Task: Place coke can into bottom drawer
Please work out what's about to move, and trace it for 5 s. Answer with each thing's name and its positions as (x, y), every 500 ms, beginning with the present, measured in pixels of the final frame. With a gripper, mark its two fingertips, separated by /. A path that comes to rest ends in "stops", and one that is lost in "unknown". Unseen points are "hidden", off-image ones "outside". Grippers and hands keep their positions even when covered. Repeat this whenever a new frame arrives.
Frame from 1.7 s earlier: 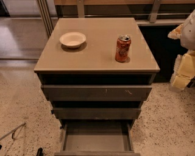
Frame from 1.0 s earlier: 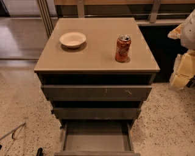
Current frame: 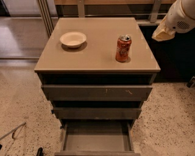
robot gripper with yellowish fingers: (157, 40)/(153, 37) (154, 38)/(152, 36) (149, 40)/(149, 34) (142, 44)/(145, 31) (135, 48)/(141, 29) (129, 53)/(141, 24) (123, 53)/(133, 27) (119, 52)/(127, 33) (119, 48)/(121, 40) (118, 49)/(121, 41) (117, 49)/(120, 41)

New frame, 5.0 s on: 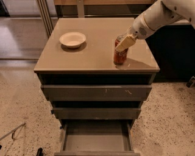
red coke can: (121, 50) (123, 55) (124, 61) (123, 69) (120, 86) (119, 102) (119, 119) (119, 125) (119, 131) (119, 135) (118, 136)
robot gripper with yellowish fingers: (117, 49)/(120, 41) (119, 55)/(121, 45) (120, 60)/(122, 49) (119, 69)/(122, 57) (116, 87)/(120, 73) (116, 104)/(119, 90) (115, 121)/(118, 108) (116, 128)/(118, 114) (117, 135)/(118, 121) (117, 138)/(117, 125) (116, 140)/(116, 126)

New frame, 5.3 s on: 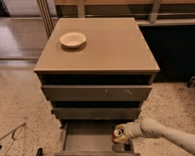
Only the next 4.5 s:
red coke can: (117, 136) (114, 138) (113, 138) (111, 140) (109, 140) (108, 140) (107, 140) stops
robot gripper with yellowish fingers: (115, 141)/(115, 128) (113, 142)/(113, 129) (112, 143)/(112, 130) (109, 144)/(109, 132) (108, 144)/(107, 132) (107, 144)/(106, 132) (106, 144)/(105, 132) (106, 145)/(106, 130) (108, 148)/(107, 126) (109, 150)/(108, 123)

